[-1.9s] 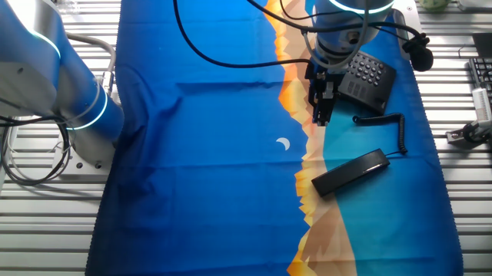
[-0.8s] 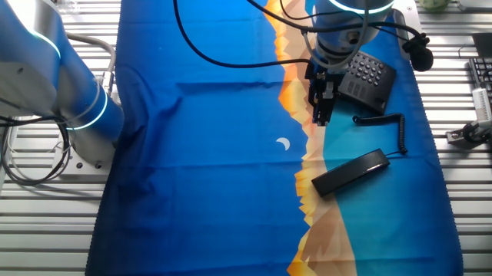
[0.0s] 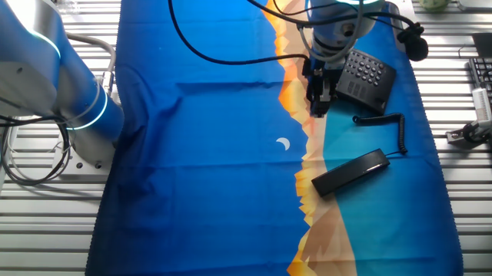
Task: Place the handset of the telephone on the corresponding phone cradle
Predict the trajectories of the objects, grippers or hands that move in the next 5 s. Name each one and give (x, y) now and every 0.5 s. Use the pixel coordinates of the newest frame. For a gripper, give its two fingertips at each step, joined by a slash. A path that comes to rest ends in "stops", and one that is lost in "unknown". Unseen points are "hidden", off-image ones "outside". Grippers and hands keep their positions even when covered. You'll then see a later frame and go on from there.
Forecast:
gripper: (312, 92)/(314, 117) (313, 99)/(314, 111) (313, 105)/(313, 105) (314, 108)/(314, 108) (317, 113)/(317, 113) (321, 118)/(321, 118) (325, 123)/(325, 123) (333, 129)/(333, 129) (337, 136)/(337, 136) (339, 138)/(339, 138) (340, 140)/(341, 141)

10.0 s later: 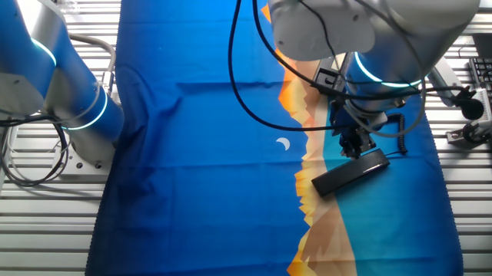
gripper: (336, 137)/(344, 153) (336, 137)/(343, 153) (336, 137)/(343, 153) (336, 138)/(343, 153) (339, 146)/(348, 161) (340, 152)/(349, 167) (343, 157)/(352, 172) (346, 160)/(355, 175) (347, 163)/(356, 178) (348, 164)/(357, 179) (346, 162)/(360, 183)

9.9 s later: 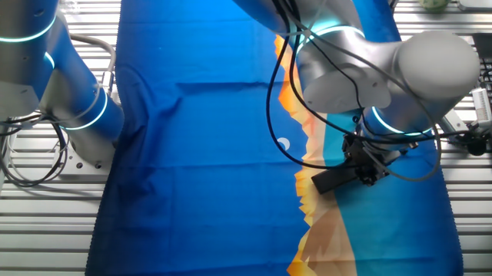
black telephone handset: (351, 171) (350, 168) (350, 165) (351, 161) (354, 158) (355, 157) (358, 154) (359, 149) (360, 147) (359, 143) (359, 137)
gripper: (349, 164)/(358, 179) (349, 162)/(358, 177) (349, 158)/(357, 173) (350, 154)/(358, 170) (354, 152)/(362, 168) (356, 152)/(363, 168) (356, 149)/(363, 165) (361, 144)/(366, 160) (361, 141)/(365, 157) (361, 138)/(364, 154) (360, 132)/(362, 148)

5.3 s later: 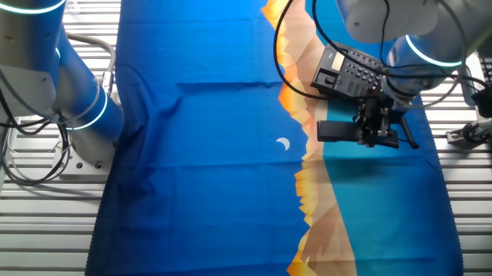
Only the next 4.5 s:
black telephone handset: (357, 133) (356, 130) (356, 125) (358, 119) (360, 112) stops
gripper: (359, 126)/(360, 142) (358, 122)/(358, 137) (358, 119)/(357, 134) (362, 112)/(360, 127) (364, 106)/(361, 121) stops

